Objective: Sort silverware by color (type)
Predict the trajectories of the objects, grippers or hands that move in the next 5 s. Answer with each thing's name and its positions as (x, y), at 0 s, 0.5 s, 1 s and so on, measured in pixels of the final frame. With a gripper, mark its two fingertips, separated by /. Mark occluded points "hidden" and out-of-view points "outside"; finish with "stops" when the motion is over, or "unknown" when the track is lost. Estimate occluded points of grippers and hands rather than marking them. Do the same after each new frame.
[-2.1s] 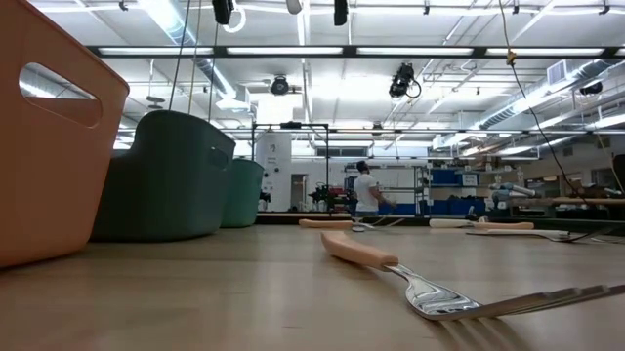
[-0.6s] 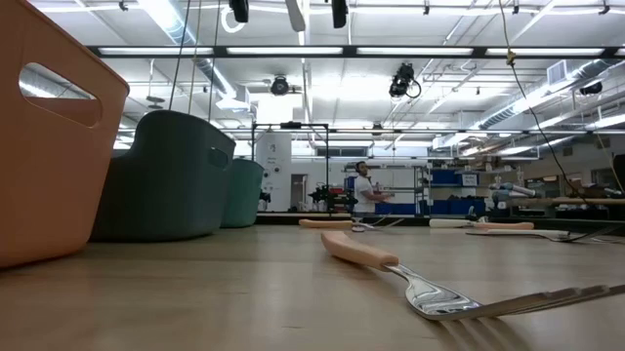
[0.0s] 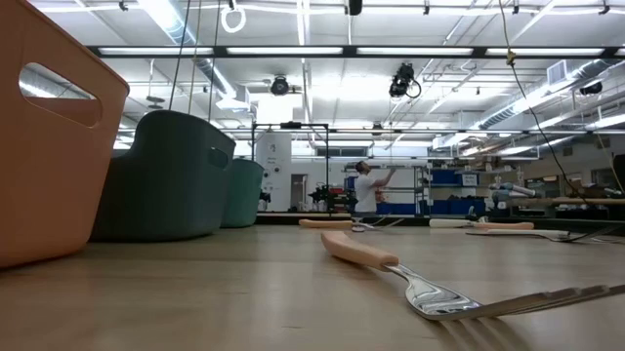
robot's left gripper: outside outside outside outside outside outside (191, 32)/(190, 17) (253, 8)/outside outside (263, 3)/outside (259, 28)/(259, 20)
robot's right gripper: outside outside/(309, 9) (312, 15)/(315, 26) (312, 16)/(316, 27) (312, 17)/(316, 27) (325, 30)/(329, 39) (371, 98)/(376, 101) (398, 117)/(404, 119) (410, 147)/(417, 149) (371, 143)/(377, 148) (459, 177)/(466, 181)

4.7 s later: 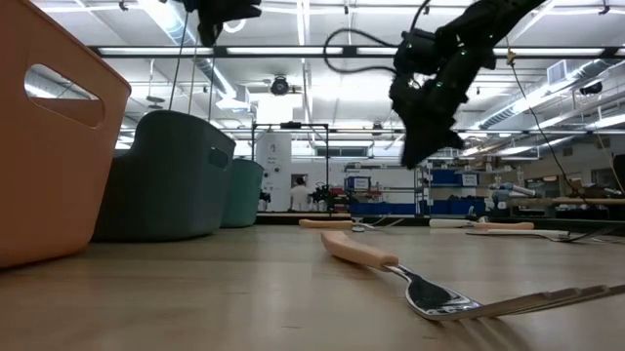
white-handled fork: (519, 234) (519, 234) (519, 234) (519, 234) (514, 234) (509, 209) (433, 137) (357, 72) (344, 75) (339, 77) (336, 78)
robot's left gripper: (261, 13)/(261, 3) (261, 35)/(261, 27) (262, 40)/(263, 32) (261, 43)/(263, 35) (261, 44)/(263, 37) (261, 44)/(263, 37) (271, 44)/(274, 36) (288, 49)/(291, 41) (301, 56)/(304, 48) (316, 59)/(319, 48) (318, 63)/(321, 53)
robot's right gripper: (404, 165)/(410, 170) (486, 180)/(491, 181) (555, 214)/(558, 214) (555, 234)/(558, 232) (558, 244)/(560, 243) (539, 220)/(541, 220) (416, 126)/(418, 129) (351, 67)/(353, 70) (338, 70)/(341, 73) (331, 73)/(333, 76) (332, 73)/(334, 77)

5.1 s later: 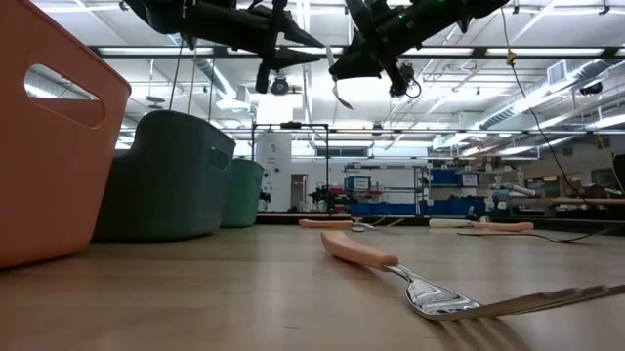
white-handled fork: (336, 78) (334, 77) (332, 77) (328, 73) (272, 40) hidden hidden hidden hidden hidden hidden
robot's left gripper: (319, 58)/(322, 48) (332, 62)/(336, 52) (335, 60)/(339, 53) (336, 54)/(337, 52) (287, 22)/(288, 20) outside outside outside (67, 13)/outside (192, 58)/(195, 46) (279, 30)/(282, 20)
robot's right gripper: (332, 73)/(334, 77) (331, 71)/(334, 74) (331, 72)/(334, 75) (329, 68)/(332, 72) (322, 53)/(325, 60) (333, 70)/(336, 75) (339, 77)/(343, 82) (336, 74)/(340, 79) (337, 76)/(340, 80) (358, 117)/(362, 120) (331, 156)/(335, 159)

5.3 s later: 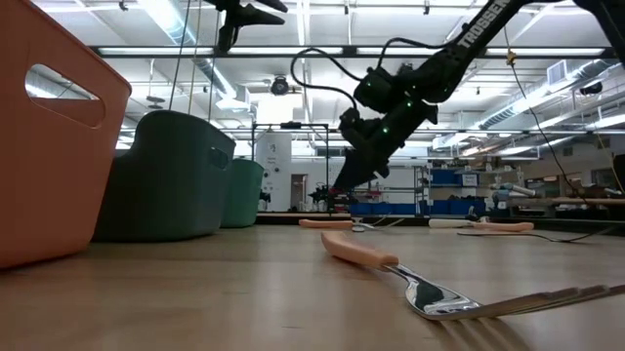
robot's left gripper: (284, 22)/(287, 12) (284, 22)/(287, 12) (308, 95)/(312, 90) (328, 141)/(332, 138) (344, 181)/(348, 179) (328, 197)/(330, 197) (321, 211)/(320, 212) (315, 207)/(315, 207) (303, 115)/(305, 110) (286, 20)/(286, 10) outside
robot's right gripper: (333, 188)/(337, 190) (342, 198)/(346, 201) (361, 112)/(365, 115) (373, 76)/(378, 82) (373, 77)/(378, 83) (375, 79)/(380, 85) (375, 79)/(381, 85) (371, 83)/(377, 89) (391, 159)/(398, 163) (391, 185)/(401, 192) (396, 208)/(407, 215)

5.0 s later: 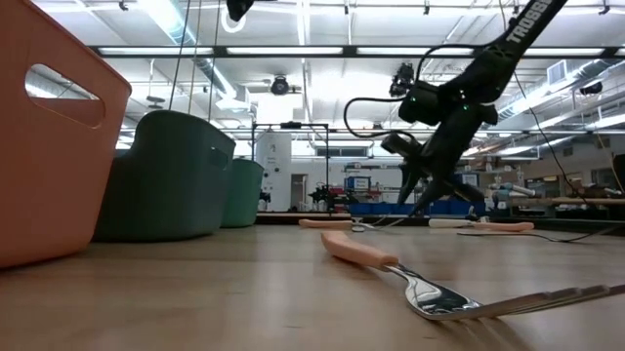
orange-handled fork: (349, 224) (349, 224) (349, 224) (347, 223) (344, 223) (341, 222) (346, 168) (352, 101) (358, 34) (352, 20) (350, 20)
robot's left gripper: outside outside outside outside outside outside (278, 1)/outside outside (308, 3)/outside (337, 15)/(342, 4) (337, 18)/(341, 7)
robot's right gripper: (396, 208)/(407, 215) (398, 214)/(409, 222) (388, 219)/(399, 227) (387, 220)/(396, 227) (388, 221)/(397, 228) (384, 218)/(385, 219) (373, 183)/(373, 183) (377, 98)/(377, 98) (394, 44)/(394, 44) (384, 43)/(384, 43) (382, 41)/(382, 42)

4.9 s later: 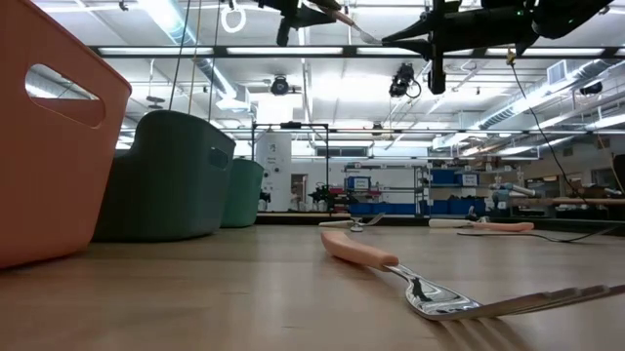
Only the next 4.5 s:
orange-handled fork: (349, 20) (355, 18) (326, 16) (304, 16) hidden hidden hidden hidden hidden hidden
robot's left gripper: (337, 18)/(341, 7) (340, 7)/(342, 3) outside outside outside (110, 94)/(105, 91) (142, 122)/(137, 118) (230, 62)/(231, 54) outside outside
robot's right gripper: (382, 42)/(382, 43) (382, 42)/(382, 43) (382, 33)/(382, 44) outside/(394, 13) (393, 2)/(391, 16) (390, 19)/(390, 33) (389, 27)/(389, 40) (391, 37)/(392, 49) (406, 94)/(410, 103) (458, 150)/(464, 155)

